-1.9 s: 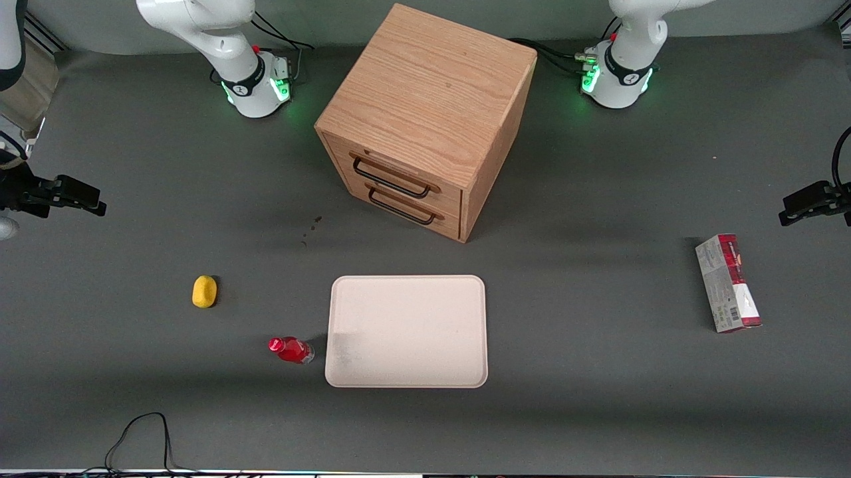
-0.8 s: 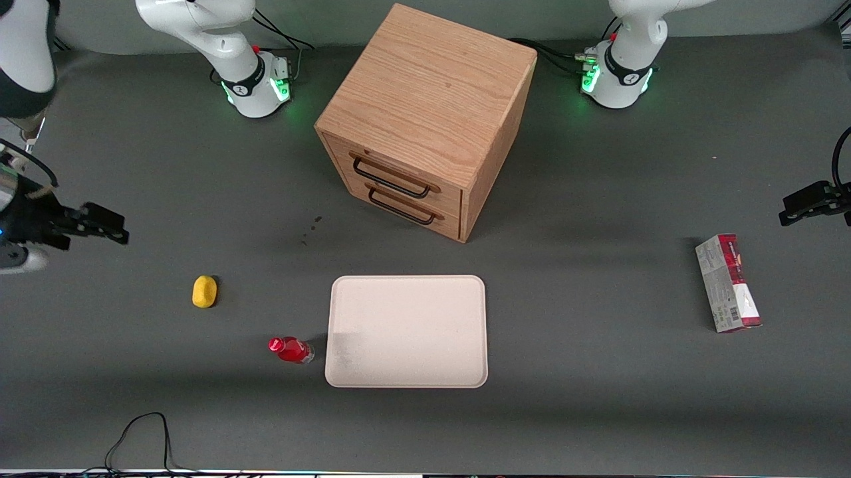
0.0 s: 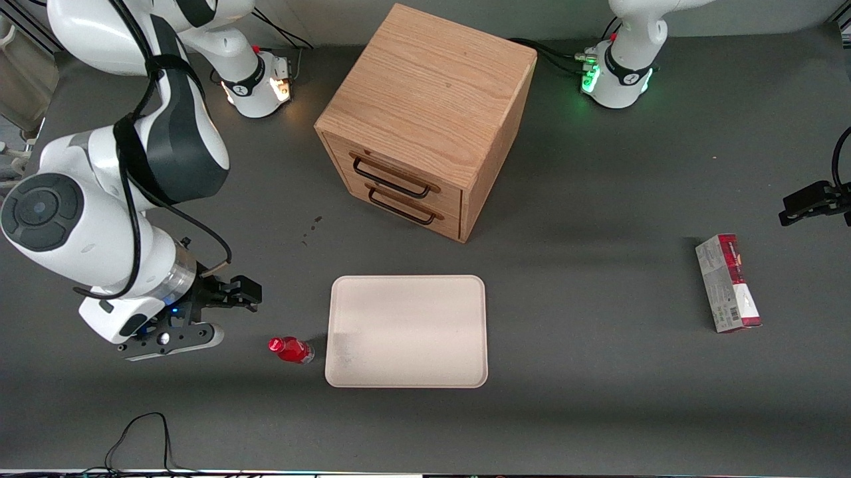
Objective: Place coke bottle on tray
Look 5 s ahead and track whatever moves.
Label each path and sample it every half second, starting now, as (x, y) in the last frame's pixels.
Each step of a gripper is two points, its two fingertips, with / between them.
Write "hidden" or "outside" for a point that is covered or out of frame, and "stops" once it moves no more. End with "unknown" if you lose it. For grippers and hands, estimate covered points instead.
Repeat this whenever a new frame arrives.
red coke bottle: (291, 351) (291, 351) (291, 351) (291, 351) (291, 351) (291, 351) (291, 350) (278, 343) (240, 301) (247, 279) (295, 272)
gripper: (203, 316)/(254, 307) (225, 329)/(272, 321) (247, 346)/(290, 339) (253, 352)/(294, 346) (256, 350)/(296, 343) (266, 349)/(292, 345) (273, 348)/(287, 346) (259, 342)/(274, 340) (209, 294)/(226, 292) (209, 271)/(227, 268) (271, 256)/(289, 252)

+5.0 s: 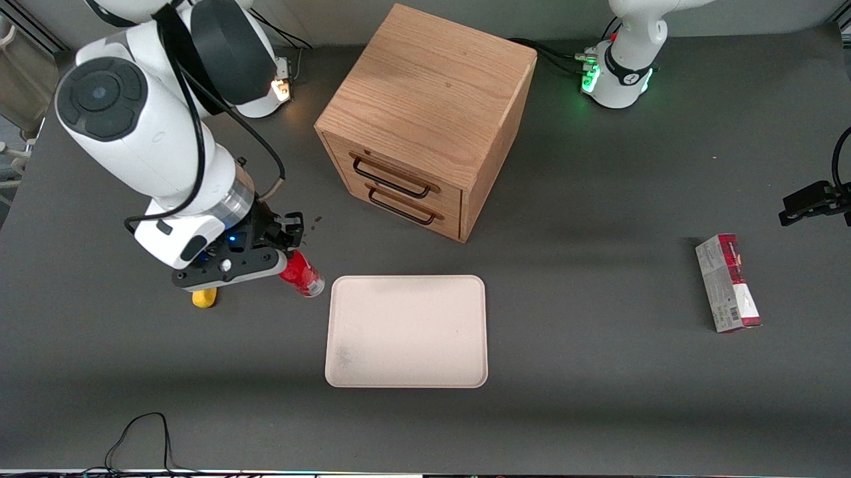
red coke bottle: (300, 272) (323, 323) (333, 341) (338, 348) stops
gripper: (273, 259)/(291, 255) (305, 315)/(321, 311) (317, 336)/(332, 333) (323, 343)/(337, 340) (311, 345)/(345, 339) (267, 305)/(315, 298) (177, 248)/(231, 247) (97, 219)/(147, 222) (64, 214)/(114, 214) (59, 212)/(111, 213) (56, 210)/(107, 211)

